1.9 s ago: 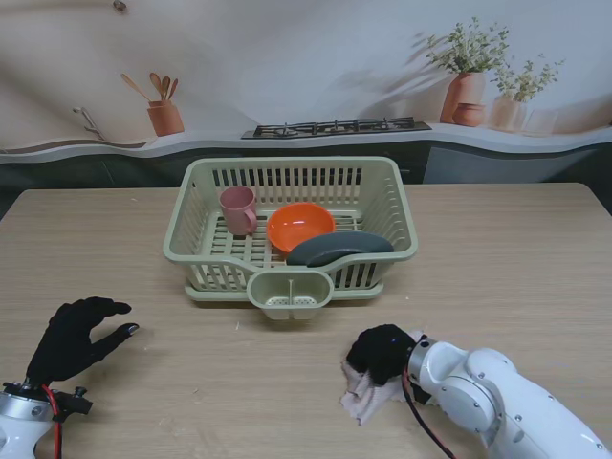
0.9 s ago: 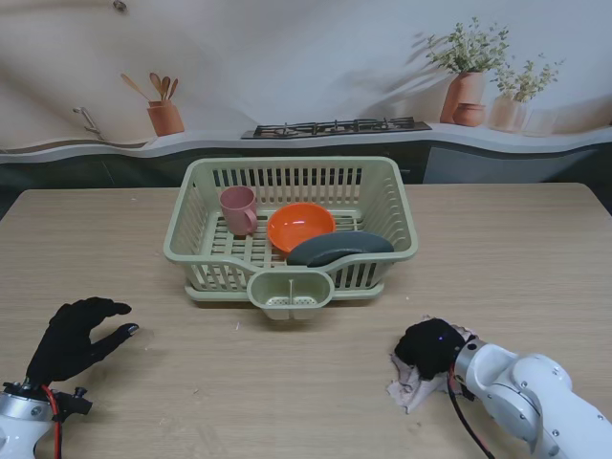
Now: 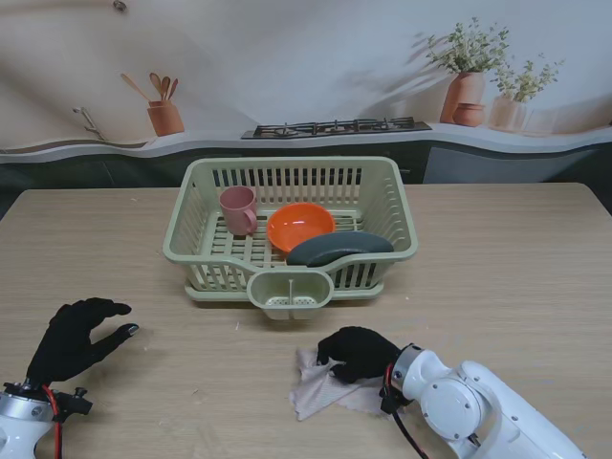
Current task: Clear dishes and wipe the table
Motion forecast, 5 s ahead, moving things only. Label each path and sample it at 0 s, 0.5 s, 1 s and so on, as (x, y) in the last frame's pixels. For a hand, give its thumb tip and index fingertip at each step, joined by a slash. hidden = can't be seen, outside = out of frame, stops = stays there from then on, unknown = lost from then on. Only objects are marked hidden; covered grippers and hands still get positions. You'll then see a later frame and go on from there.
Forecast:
pale pink cloth: (342, 381) (331, 380) stops
left robot hand: (137, 327)/(130, 309) (142, 327)/(135, 310) (142, 326)/(134, 309) (142, 328)/(135, 310) (145, 339)/(139, 321) (151, 354)/(144, 337) (162, 361)/(156, 344) (187, 363)/(184, 348) (222, 368)/(224, 348) (253, 377)/(258, 354) (284, 383)/(293, 356)
right robot hand: (333, 370)/(319, 361) (325, 394)/(299, 358) (333, 389)/(312, 356) (351, 384)/(331, 350) (380, 368)/(366, 336) (409, 350)/(402, 322) (422, 333)/(419, 306) (427, 330)/(426, 304) stops

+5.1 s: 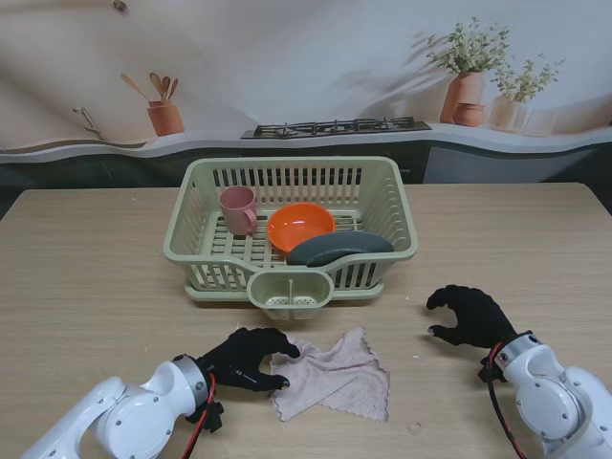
pale pink cloth: (330, 376) (330, 376) (327, 377) (275, 373) (243, 370) (246, 368) (263, 368) (240, 369) (231, 368) (227, 366) (223, 364)
left robot hand: (288, 383)/(297, 356) (307, 392)/(319, 364) (298, 392)/(311, 370) (246, 379)/(265, 355) (209, 374)/(228, 349) (226, 372)/(236, 348) (250, 378)/(262, 349) (215, 376)/(232, 349) (212, 374)/(230, 346) (219, 371)/(236, 343) (226, 369)/(242, 340)

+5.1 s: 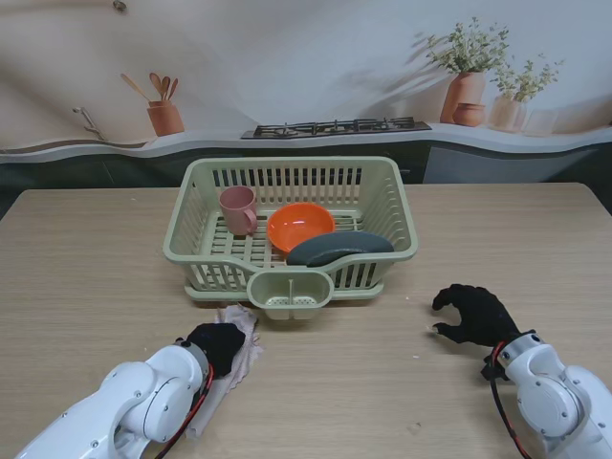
pale pink cloth: (222, 363) (206, 357) (190, 351) (177, 346) (176, 343) (174, 341) (171, 338) (165, 336) (177, 337) (172, 340) (172, 340)
left robot hand: (228, 368)/(243, 339) (203, 367)/(216, 338) (177, 366)/(187, 336) (156, 365)/(163, 334) (151, 363)/(157, 333) (146, 360)/(151, 331) (147, 358)/(153, 329) (154, 356)/(162, 327) (173, 353)/(182, 324) (127, 362)/(132, 334) (134, 357)/(141, 328)

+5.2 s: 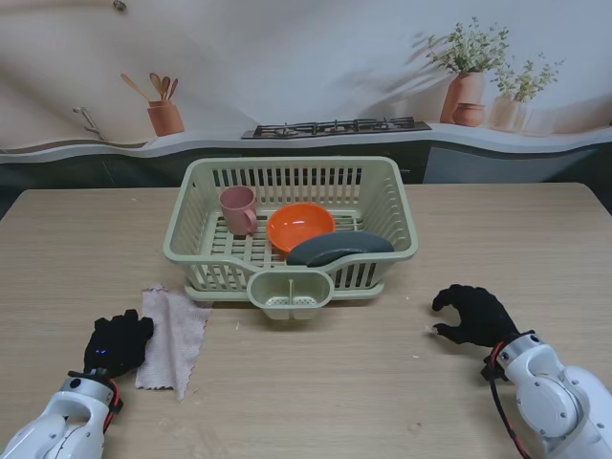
pale pink cloth: (173, 340) (175, 335) (167, 332) (145, 328) (110, 332) (108, 328) (108, 324) (105, 323) (113, 306) (127, 287) (123, 292)
left robot hand: (142, 354)/(150, 324) (171, 349)/(179, 321) (178, 348)/(188, 318) (153, 352)/(162, 323) (105, 361)/(108, 332) (104, 357)/(107, 328) (104, 353)/(108, 324) (102, 353)/(106, 325) (114, 333)/(117, 306) (126, 310)/(130, 283) (124, 317)/(128, 290)

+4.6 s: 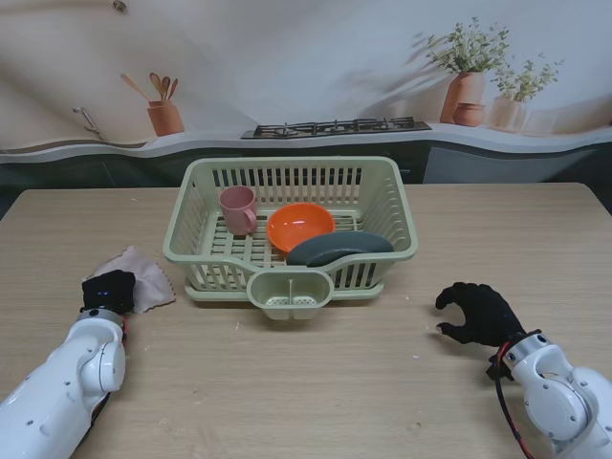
pale pink cloth: (130, 283) (121, 295) (112, 307) (125, 293) (122, 301) (111, 308) (116, 298) (128, 285) (104, 316) (102, 312) (128, 286)
left robot hand: (129, 305)/(133, 278) (123, 321)/(126, 293) (117, 336)/(120, 309) (126, 318)/(129, 291) (120, 328)/(124, 300) (109, 336)/(114, 308) (114, 323)/(120, 295) (123, 308)/(130, 281) (100, 345)/(106, 316) (105, 339)/(110, 311) (129, 307)/(134, 280)

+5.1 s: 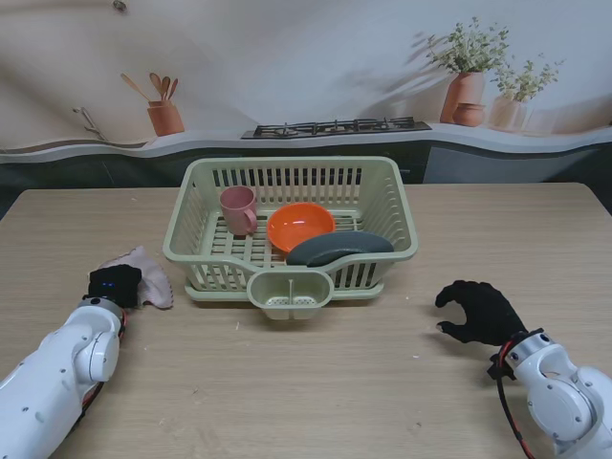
pale pink cloth: (134, 280) (121, 302) (113, 314) (118, 301) (130, 291) (123, 305) (121, 303) (129, 292) (139, 285) stops
left robot hand: (135, 300)/(140, 273) (120, 328)/(126, 300) (110, 346)/(117, 317) (118, 325)/(125, 296) (127, 310)/(136, 283) (116, 332)/(126, 304) (115, 328)/(125, 300) (121, 312)/(130, 285) (127, 294)/(135, 268) (124, 284)/(130, 260) (118, 297)/(121, 275)

